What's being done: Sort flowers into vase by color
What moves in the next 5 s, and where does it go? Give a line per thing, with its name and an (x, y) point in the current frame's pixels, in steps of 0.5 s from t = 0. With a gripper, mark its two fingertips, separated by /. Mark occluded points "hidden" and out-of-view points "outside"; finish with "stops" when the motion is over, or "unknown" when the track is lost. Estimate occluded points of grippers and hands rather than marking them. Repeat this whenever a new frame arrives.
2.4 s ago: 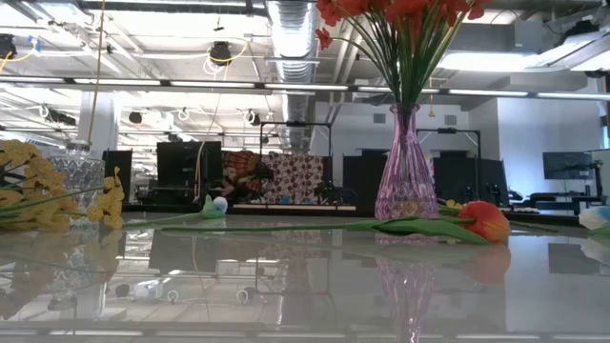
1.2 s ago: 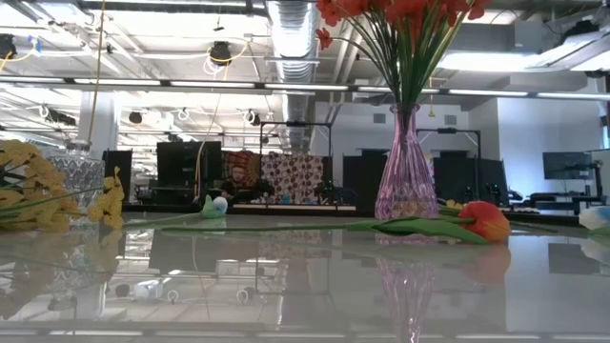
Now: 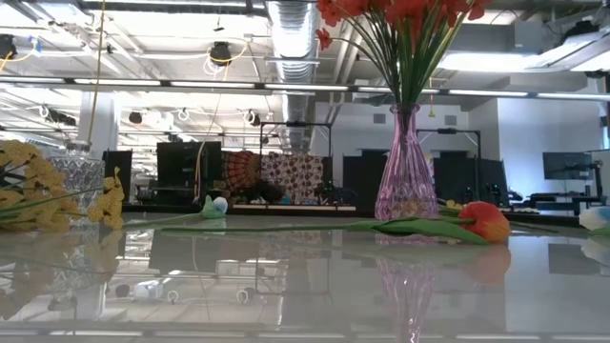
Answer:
orange tulip: hidden hidden hidden hidden hidden hidden hidden hidden hidden (410, 22) (404, 38)
robot's left gripper: outside outside outside outside (257, 19)/outside (286, 47)/(287, 28) (354, 90)/(364, 72) (399, 112)/(419, 97) (399, 124)/(409, 118) (398, 130)/(402, 127) (398, 130)/(402, 127)
robot's right gripper: outside outside (486, 2)/(486, 2) (454, 10)/(454, 10) (450, 4)/(451, 5) (442, 15)/(442, 16) (448, 5)/(448, 6) (447, 7)/(447, 7) (445, 9)/(445, 10) (439, 18)/(440, 19) (418, 42)/(418, 43)

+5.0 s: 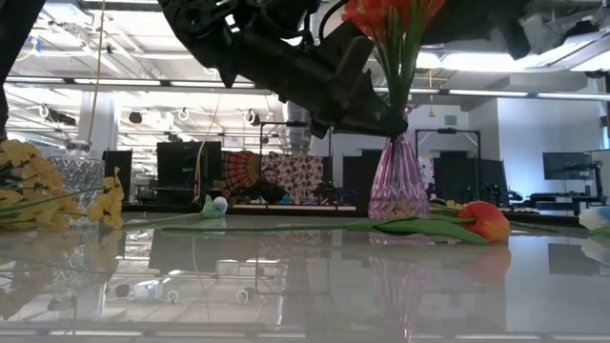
orange tulip: (404, 38) (401, 50) (398, 59) stops
robot's left gripper: (398, 130)/(402, 127) (396, 133)/(401, 130) (392, 138)/(400, 133) (381, 122)/(391, 117) (302, 109)/(296, 95) (321, 173)/(310, 169) (321, 250)/(313, 254) (314, 138)/(314, 138) outside outside (319, 4)/(319, 4)
robot's right gripper: (418, 42)/(418, 43) (403, 88)/(403, 89) (405, 59)/(414, 74) outside/(445, 42) outside/(470, 18) outside/(518, 24) outside/(525, 35) outside/(528, 34) outside/(527, 34) outside/(499, 42) (468, 105)/(472, 130)

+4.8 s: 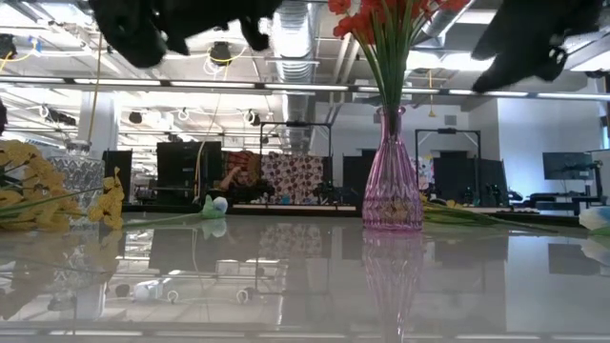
orange tulip: (395, 62) (395, 62) (393, 62) (390, 62) (389, 62) (389, 62) (389, 62) (390, 62) (393, 62) (383, 62) (372, 65)
red-orange tulip: hidden (349, 29) (353, 29) (366, 32) (376, 34) (380, 36) (384, 40) (386, 48) (389, 55) (365, 52) (351, 46)
pink glass vase: (392, 176) (392, 176) (392, 176) (391, 177) (390, 177) (390, 177) (390, 177) (391, 177) (393, 177) (383, 177) (368, 177)
bunch of small red flowers: (389, 50) (386, 50) (384, 50) (384, 50) (385, 50) (385, 50) (386, 50) (387, 50) (389, 50) (376, 51) (367, 51)
robot's left gripper: outside (339, 6)/(339, 6) (351, 13)/(351, 13) (357, 8)/(357, 8) (363, 16)/(363, 16) (368, 25)/(368, 25) (383, 32)/(383, 32) (396, 48)/(396, 48) (398, 59)/(400, 55) (361, 80)/(364, 71) (345, 47)/(345, 38)
robot's right gripper: (473, 62)/(474, 94) (432, 113)/(442, 134) (403, 116)/(416, 132) (386, 114)/(401, 129) stops

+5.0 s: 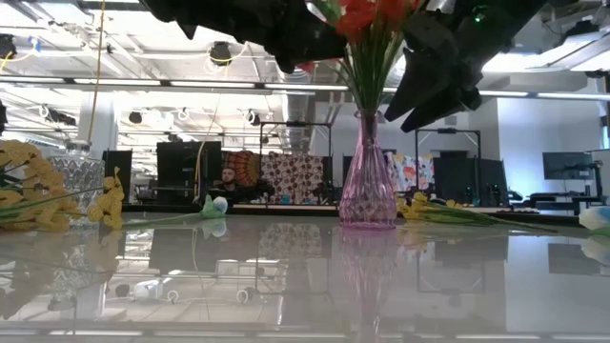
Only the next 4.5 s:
yellow flower sprig: (446, 213) (446, 213) (446, 213) (447, 214) (437, 196) hidden hidden hidden hidden hidden
robot's left gripper: (345, 47)/(345, 38) (302, 34)/(299, 23) (234, 32)/(231, 18) (180, 84)/(180, 71) (154, 79)/(154, 62) (174, 69)/(173, 55) outside outside outside outside
robot's right gripper: (386, 118)/(403, 131) (416, 117)/(430, 130) (455, 176)/(474, 178) (466, 210)/(487, 209) (475, 229)/(480, 228) (417, 87)/(420, 88) outside outside outside outside

